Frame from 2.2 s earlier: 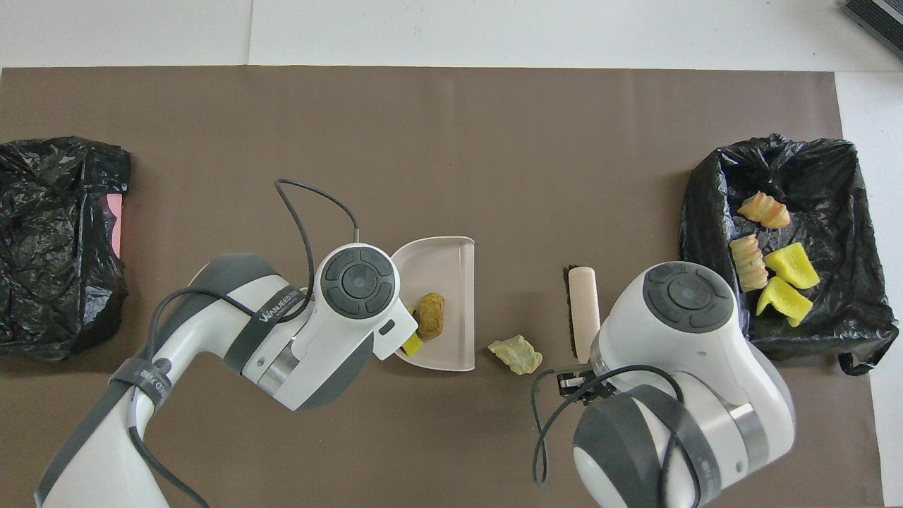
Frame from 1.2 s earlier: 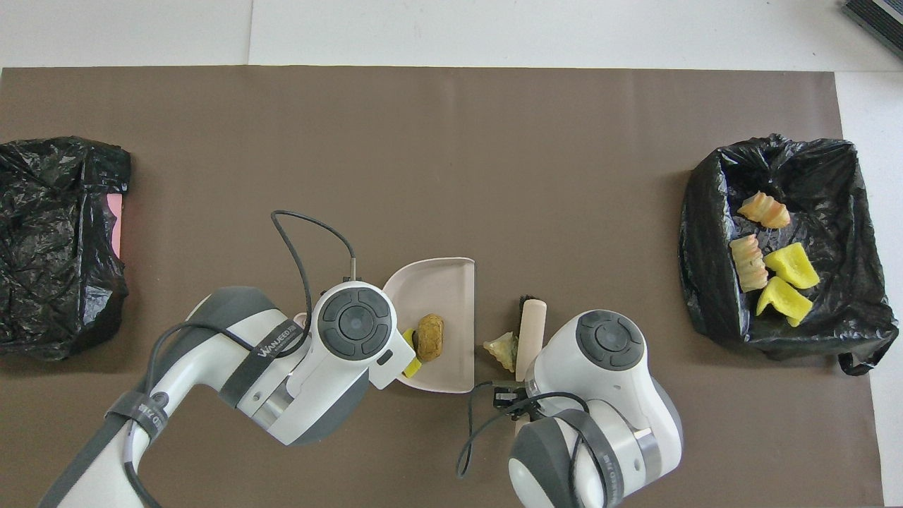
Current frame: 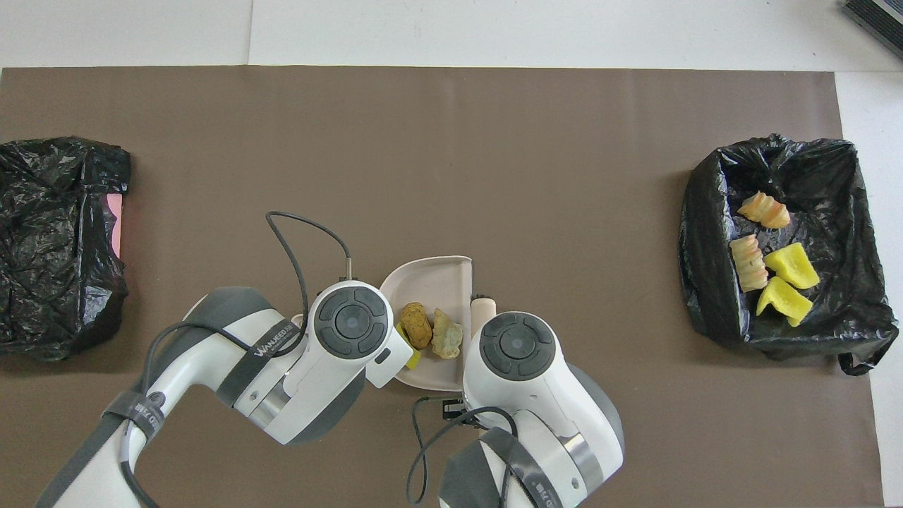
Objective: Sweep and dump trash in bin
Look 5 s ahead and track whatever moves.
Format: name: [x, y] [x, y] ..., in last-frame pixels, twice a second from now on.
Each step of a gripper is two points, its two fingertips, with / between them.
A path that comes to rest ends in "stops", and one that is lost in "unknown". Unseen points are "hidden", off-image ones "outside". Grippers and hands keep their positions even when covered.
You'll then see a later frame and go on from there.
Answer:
beige dustpan: [409, 325] [384, 302] [332, 273] [195, 249] [57, 224] [7, 276] [0, 316] hidden hidden [27, 253] [126, 208]
beige hand brush: [477, 384] [494, 398] [483, 414] [474, 426] [466, 437] stops
brown nugget: [415, 325] [393, 301] [336, 270] [197, 249] [57, 228] hidden hidden [0, 284] [22, 286] stops
ridged pastry piece: [446, 334] [424, 308] [371, 276] [236, 252] [99, 228] [6, 272] [0, 300] [47, 279] [61, 278] stops
yellow food wedge: [406, 353] [383, 326] [326, 297] [193, 280] [58, 263] hidden hidden hidden [10, 325] stops
robot's left gripper: [345, 330]/[345, 313] [320, 313]/[319, 296] [208, 274]/[206, 255] [44, 258]/[37, 237] outside outside outside outside outside outside [72, 262]/[57, 246]
robot's right gripper: [494, 419]/[478, 420] [515, 441]/[499, 441] [483, 466]/[468, 465] [471, 478]/[455, 476] [473, 489]/[451, 487] [491, 472]/[440, 468] [538, 368]/[480, 364] [599, 288]/[537, 285] [693, 245]/[623, 243] [750, 240]/[675, 236] [834, 256]/[751, 245]

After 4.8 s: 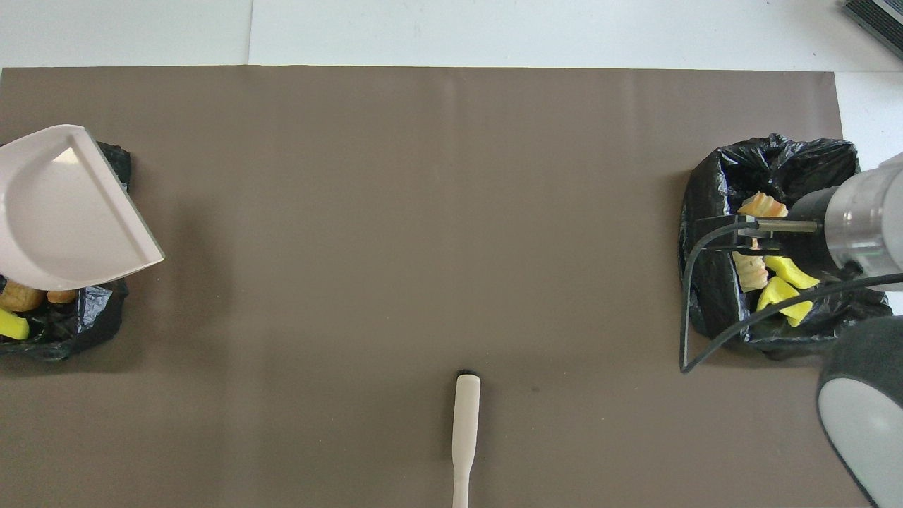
beige dustpan: [56, 219] [212, 195] [337, 198] [397, 201] [441, 212] [458, 225] stops
robot's left gripper: outside [176, 263]/[158, 251] [355, 268]/[336, 264] [426, 259]/[407, 258] [449, 266]/[431, 265] [463, 282]/[446, 281] [475, 278]/[433, 275] [398, 237]/[336, 234] [189, 214]/[115, 200] [88, 241]/[2, 227] [65, 241]/outside
robot's right gripper: [790, 248]/[711, 240] [879, 256]/[795, 250] [872, 261]/[789, 257] [874, 260]/[792, 258] [884, 260]/[801, 258] stops

